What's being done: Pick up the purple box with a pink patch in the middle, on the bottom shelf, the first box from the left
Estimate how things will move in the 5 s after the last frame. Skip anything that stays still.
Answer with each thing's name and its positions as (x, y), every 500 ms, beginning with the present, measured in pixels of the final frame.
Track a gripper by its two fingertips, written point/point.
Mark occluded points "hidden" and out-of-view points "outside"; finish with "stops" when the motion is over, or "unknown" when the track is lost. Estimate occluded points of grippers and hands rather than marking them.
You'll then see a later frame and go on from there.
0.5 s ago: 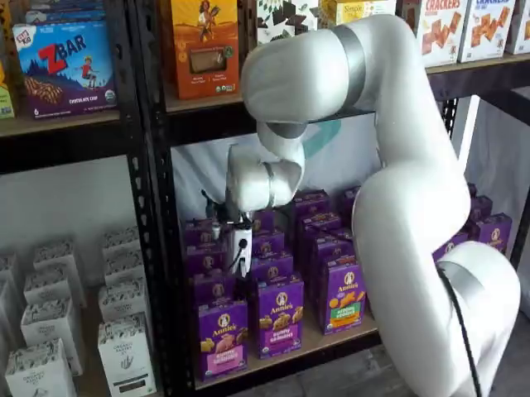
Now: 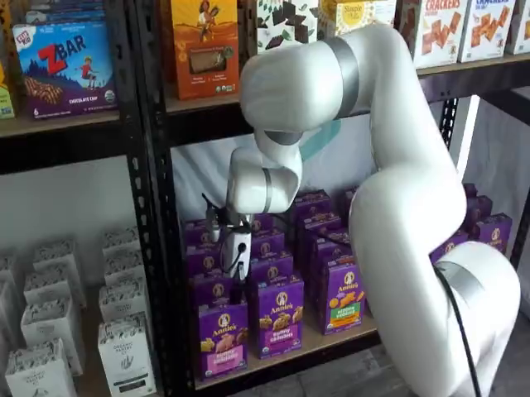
robot gripper: (236, 303)/(231, 289) (235, 312)/(230, 297) (235, 321)/(229, 306) (234, 330)/(229, 315) (234, 333)/(228, 318) (233, 334)/(228, 320) (233, 332)/(229, 320) (232, 330)/(229, 321) (232, 328)/(229, 322) (232, 330)/(229, 323) (234, 335)/(232, 328)

